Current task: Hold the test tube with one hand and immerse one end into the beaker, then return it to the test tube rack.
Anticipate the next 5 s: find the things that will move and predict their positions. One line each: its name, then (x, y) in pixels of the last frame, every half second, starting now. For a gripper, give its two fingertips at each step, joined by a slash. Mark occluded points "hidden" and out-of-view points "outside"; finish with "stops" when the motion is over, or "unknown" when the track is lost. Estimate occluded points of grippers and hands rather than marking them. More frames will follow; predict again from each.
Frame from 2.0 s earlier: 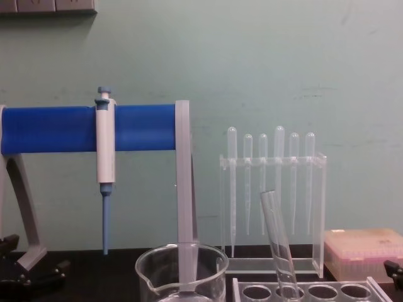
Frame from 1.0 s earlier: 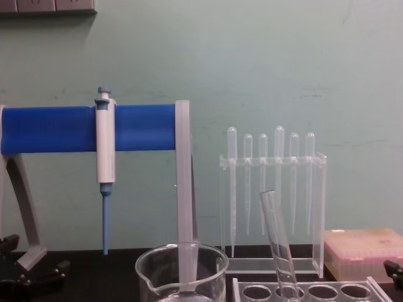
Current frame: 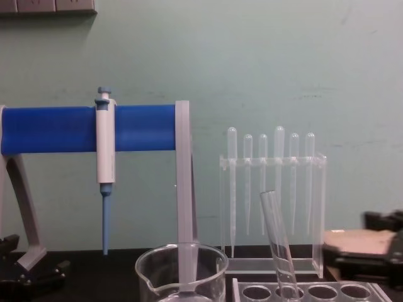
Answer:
clear glass test tube: (286, 277) (286, 277) (286, 277) (285, 277) (293, 236) (302, 195) stops
robot's right gripper: (326, 256)/(365, 221) (259, 267)/(297, 233) (251, 256)/(281, 235) (266, 243)/(277, 235) (284, 183)/(294, 179) (291, 154)/(302, 151) stops

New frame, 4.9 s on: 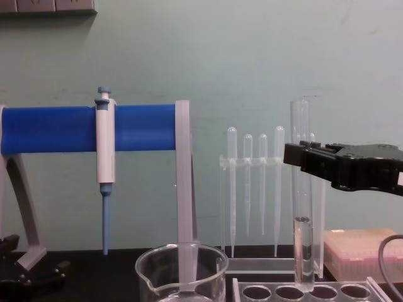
clear glass test tube: (302, 196) (302, 196) (302, 196) (302, 196) (293, 187) (248, 143) (192, 160) (185, 230) (185, 259) stops
robot's right gripper: (291, 155)/(302, 152) (291, 155)/(302, 152) (291, 155)/(302, 152) (291, 155)/(302, 152) (291, 155)/(302, 152) (245, 105)/(256, 103) (174, 122)/(186, 119) (171, 197)/(182, 192) (172, 222)/(184, 216) (169, 220)/(181, 214) (169, 220)/(181, 214)

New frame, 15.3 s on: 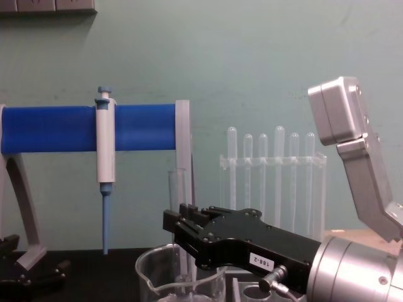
clear glass test tube: (183, 259) (202, 180) (222, 102) (267, 147) (302, 204) (298, 216) (292, 237) (286, 264) (284, 277) stops
robot's right gripper: (170, 220)/(181, 214) (172, 189)/(183, 184) (217, 61)/(229, 59) (295, 117)/(306, 113) (291, 165)/(302, 160) (288, 177)/(299, 172) (280, 196)/(291, 191) (271, 228)/(282, 223) (265, 246)/(285, 233) (324, 272)/(369, 250) outside

